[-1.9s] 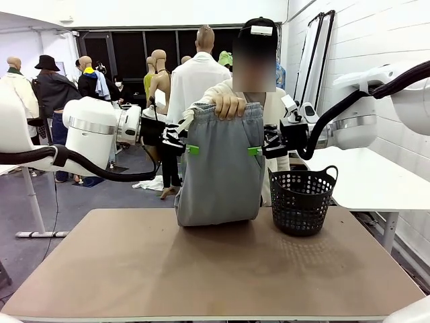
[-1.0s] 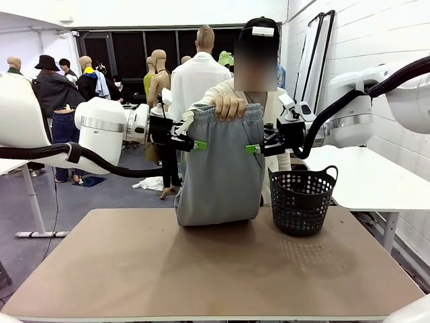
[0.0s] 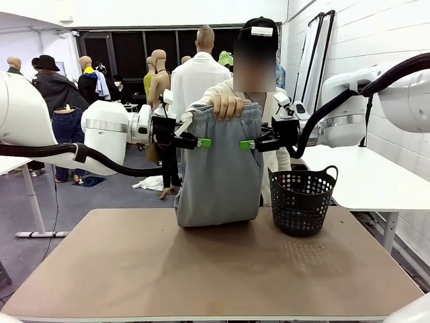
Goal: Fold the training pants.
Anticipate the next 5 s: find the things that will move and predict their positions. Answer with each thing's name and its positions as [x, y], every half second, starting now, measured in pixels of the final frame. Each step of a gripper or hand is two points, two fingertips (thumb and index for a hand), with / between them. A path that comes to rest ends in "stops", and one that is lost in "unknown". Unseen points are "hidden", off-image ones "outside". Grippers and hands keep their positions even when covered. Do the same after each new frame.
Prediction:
hand on the left: [235, 112]/[238, 116] [235, 111]/[238, 115] [235, 111]/[238, 115] [235, 109]/[238, 113] [235, 108]/[238, 111] [235, 106]/[239, 108] [219, 108]/[217, 105] [195, 158]/[190, 161] outside outside outside
robot's left gripper: [211, 144]/[209, 133] [213, 144]/[212, 133] [217, 138]/[217, 131] stops
robot's right gripper: [236, 133]/[240, 144] [233, 132]/[237, 143] [231, 134]/[233, 139] stops

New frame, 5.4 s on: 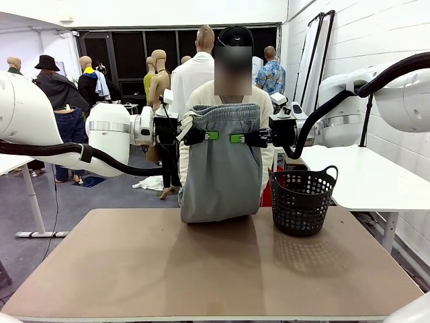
hand on the left: outside outside outside [191, 153]/[193, 160] [192, 148]/[194, 155] [193, 145]/[195, 152] [192, 153]/[192, 161] outside outside outside outside

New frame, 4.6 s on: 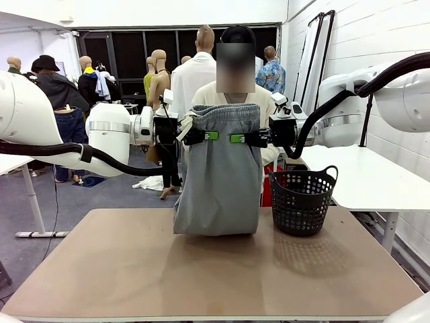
hand on the left: outside outside outside [193, 145]/[196, 151] outside outside outside outside outside [203, 108]/[206, 104] [203, 108]/[205, 103]

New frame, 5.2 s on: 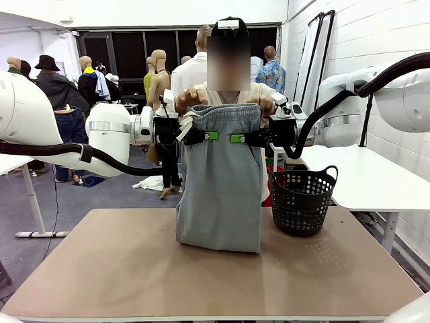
hand on the left: [203, 107]/[205, 103] [204, 106]/[202, 107] [208, 106]/[210, 101] [216, 108]/[218, 103] [225, 112]/[223, 114] [226, 113]/[228, 118] stops
hand on the right: [251, 108]/[247, 104] [246, 107]/[239, 103] [238, 110]/[232, 112] [232, 110]/[229, 118] [232, 109]/[232, 116] [239, 112]/[238, 117] [257, 92]/[259, 79] [273, 171]/[279, 176] outside outside outside

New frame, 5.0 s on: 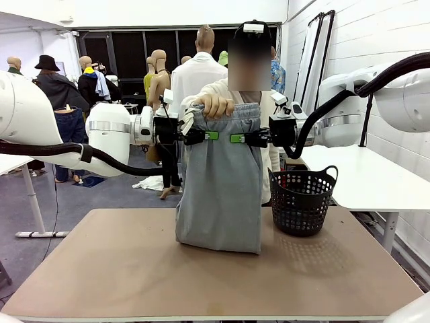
hand on the left: [226, 112]/[228, 115] [228, 112]/[233, 113] [232, 112]/[240, 111] [234, 113]/[240, 114] [235, 115]/[241, 117] [236, 116]/[241, 120] stops
robot's left gripper: [218, 135]/[218, 135] [218, 135]/[218, 135] [217, 138]/[216, 134] [211, 140]/[210, 132] [202, 145]/[200, 136] [191, 146]/[189, 137] [186, 144]/[183, 135] [184, 142]/[180, 133] stops
robot's right gripper: [231, 138]/[231, 138] [231, 138]/[231, 138] [232, 137]/[233, 140] [238, 136]/[241, 142] [248, 135]/[250, 142] [255, 135]/[257, 143] [264, 134]/[264, 141] [264, 133]/[265, 141] [263, 135]/[264, 142] [261, 136]/[263, 143] [259, 137]/[261, 144]

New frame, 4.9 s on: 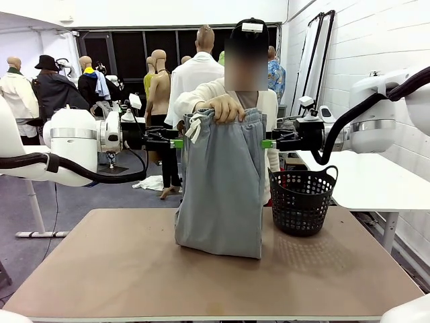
robot's left gripper: [183, 144]/[179, 133] [186, 145]/[183, 135] [193, 148]/[192, 138] [194, 153]/[195, 142] [195, 153]/[197, 143] [203, 150]/[204, 141] [209, 150]/[209, 141] [213, 150]/[213, 142] [217, 150]/[218, 143] [213, 152]/[216, 145] [222, 145]/[220, 139]
robot's right gripper: [259, 137]/[262, 144] [257, 138]/[259, 145] [256, 138]/[259, 145] [255, 139]/[257, 146] [252, 139]/[255, 146] [248, 141]/[251, 147] [242, 145]/[246, 150] [238, 144]/[242, 149] [235, 145]/[239, 150] [235, 145]/[239, 150] [233, 144]/[236, 148]

